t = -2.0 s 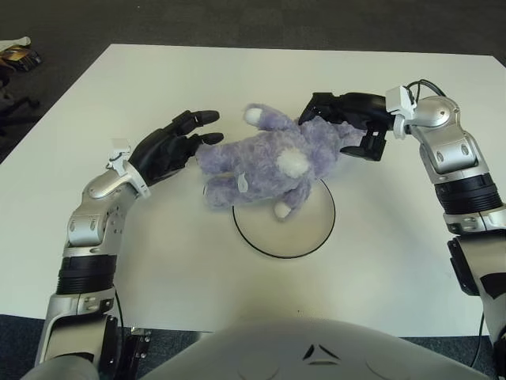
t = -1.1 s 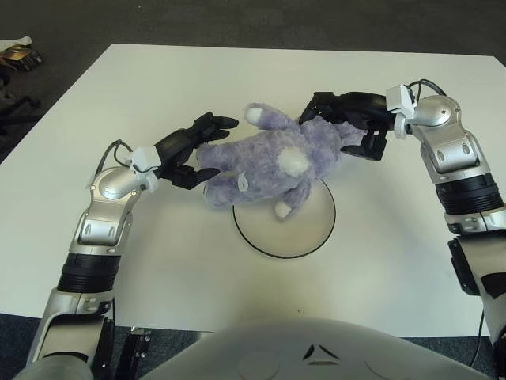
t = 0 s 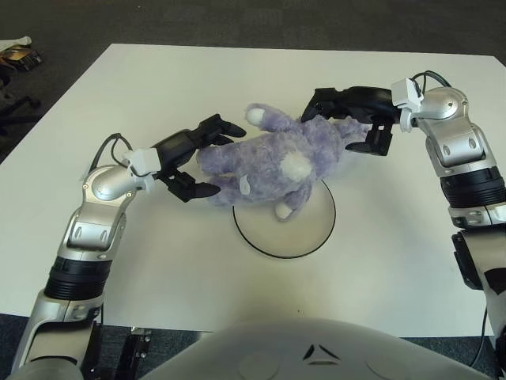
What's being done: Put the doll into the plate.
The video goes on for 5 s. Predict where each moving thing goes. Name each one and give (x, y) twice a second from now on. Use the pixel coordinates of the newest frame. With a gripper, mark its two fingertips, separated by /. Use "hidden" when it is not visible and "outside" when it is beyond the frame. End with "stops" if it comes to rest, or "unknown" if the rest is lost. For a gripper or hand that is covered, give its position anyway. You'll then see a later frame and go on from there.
left gripper: (220, 189)/(245, 133) (217, 199)/(245, 140) (216, 201)/(241, 141) (219, 195)/(235, 133) (223, 191)/(236, 130) (227, 188)/(236, 125) (230, 188)/(237, 128) (231, 189)/(240, 132) (232, 191)/(240, 136) (232, 191)/(242, 138) (233, 193)/(244, 141)
right gripper: (346, 147)/(302, 121) (347, 145)/(303, 118) (348, 143)/(303, 117) (348, 146)/(305, 119) (345, 157)/(301, 125) (335, 167)/(291, 122) (317, 166)/(286, 117) (310, 158)/(285, 109) (308, 150)/(290, 97) (307, 146)/(288, 89) (310, 156)/(280, 111)

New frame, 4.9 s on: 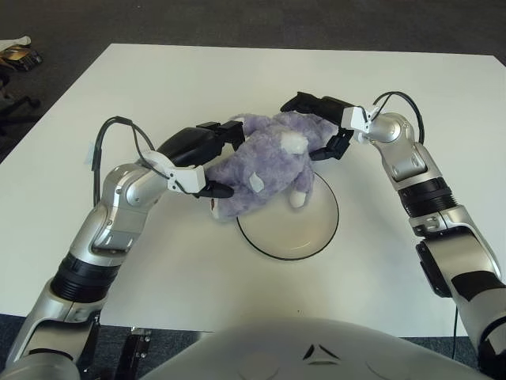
purple plush rabbit: (275, 160) (275, 165) (276, 167) (276, 169) (277, 170) (277, 169) (279, 167) (279, 166) (281, 162) (283, 155) (285, 144)
white plate with dark rim: (287, 212) (289, 218) (292, 223) (294, 226) stops
left gripper: (233, 192)/(244, 140) (234, 198)/(246, 146) (231, 201)/(246, 148) (227, 204)/(244, 149) (223, 205)/(242, 151) (225, 202)/(241, 153) (226, 198)/(239, 157) (229, 193)/(239, 157) (233, 183)/(238, 152) (232, 171)/(235, 147) (228, 162)/(231, 139)
right gripper: (309, 156)/(281, 109) (313, 154)/(277, 118) (314, 155)/(279, 122) (314, 156)/(282, 125) (315, 157)/(286, 127) (315, 153)/(291, 124) (316, 150)/(296, 122) (318, 150)/(300, 119) (319, 152)/(308, 115) (318, 154)/(314, 112) (319, 151)/(321, 105)

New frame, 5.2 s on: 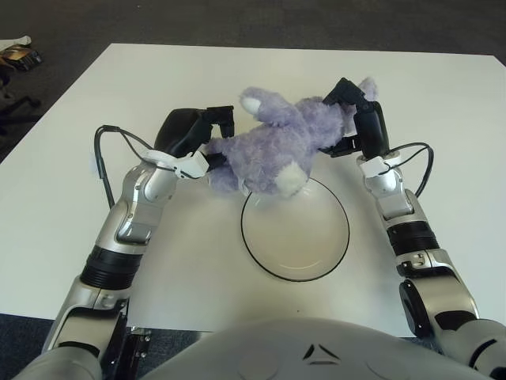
purple plush rabbit: (286, 140) (291, 139) (302, 144) (310, 150) (313, 155) (315, 160) (321, 159) (320, 155) (315, 152) (307, 146) (306, 143)
white plate with dark rim: (295, 230) (295, 230) (295, 230) (295, 230) (295, 230) (295, 230) (296, 223) (297, 216) stops
left gripper: (226, 158)/(229, 136) (225, 152)/(229, 130) (227, 150)/(231, 127) (229, 155)/(233, 132) (231, 162)/(236, 139) (230, 165)/(236, 144) (231, 165)/(236, 144) (233, 165)/(236, 143) (234, 163)/(236, 136) (236, 161)/(235, 128) (239, 158)/(236, 122)
right gripper: (319, 150)/(323, 102) (328, 148)/(330, 103) (341, 148)/(338, 112) (351, 150)/(344, 121) (359, 155)/(348, 129) (361, 160)/(347, 138) (364, 155)/(345, 143) (361, 157)/(346, 137) (352, 166)/(352, 120) (353, 162)/(356, 103) (364, 156)/(370, 91)

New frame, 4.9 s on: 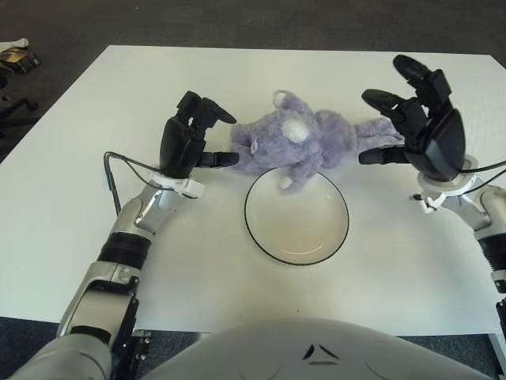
left gripper: (239, 158)/(236, 122) (239, 158)/(236, 121) (239, 158)/(236, 122) (240, 158)/(237, 123) (240, 158)/(238, 123) (239, 160)/(244, 119) (237, 161)/(250, 114) (236, 163)/(256, 111) (238, 164)/(261, 111) (244, 162)/(265, 112) (249, 161)/(269, 112)
right gripper: (359, 158)/(362, 95) (373, 150)/(384, 80) (375, 148)/(387, 79) (373, 148)/(386, 83) (372, 147)/(384, 88) (366, 149)/(368, 89) (360, 150)/(353, 91) (356, 151)/(339, 92) (354, 151)/(333, 92) (351, 149)/(328, 91) (348, 153)/(323, 98)

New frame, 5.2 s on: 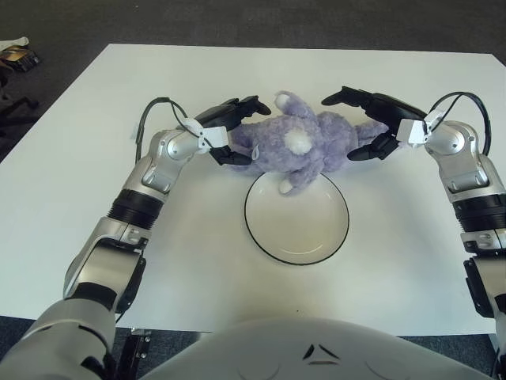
left gripper: (251, 161)/(270, 112) (251, 163)/(269, 115) (251, 165)/(268, 118) (251, 167)/(266, 119) (250, 168)/(264, 119) (247, 170)/(265, 120) (248, 169)/(266, 120) (248, 169)/(266, 120) (248, 168)/(267, 120) (250, 169)/(270, 122) (252, 168)/(272, 123)
right gripper: (347, 156)/(322, 103) (350, 160)/(320, 109) (353, 163)/(319, 115) (353, 165)/(317, 119) (350, 165)/(316, 118) (348, 164)/(318, 118) (345, 161)/(320, 117) (347, 161)/(323, 117) (347, 162)/(323, 118) (349, 163)/(324, 121) (349, 164)/(324, 123)

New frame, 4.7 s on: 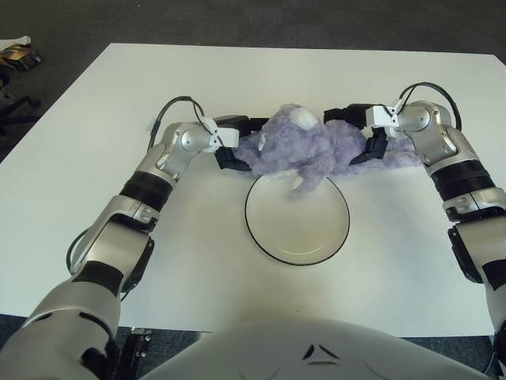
purple plush rabbit: (312, 147) (311, 148) (309, 145) (309, 140) (310, 136) (313, 126) (317, 119) (318, 120) (318, 124) (315, 132) (315, 139)
left gripper: (251, 169)/(271, 123) (253, 167)/(272, 123) (252, 161)/(268, 120) (252, 157)/(266, 114) (253, 151)/(265, 109) (252, 139)/(262, 97) (251, 129)/(260, 91) (248, 127)/(260, 93) (246, 128)/(260, 97) (242, 133)/(259, 108) (240, 135)/(258, 109)
right gripper: (350, 163)/(324, 122) (349, 164)/(324, 123) (343, 165)/(329, 123) (344, 162)/(332, 119) (348, 157)/(336, 115) (357, 143)/(341, 105) (366, 131)/(345, 98) (371, 127)/(348, 99) (374, 127)/(350, 102) (374, 131)/(348, 106) (373, 142)/(350, 113)

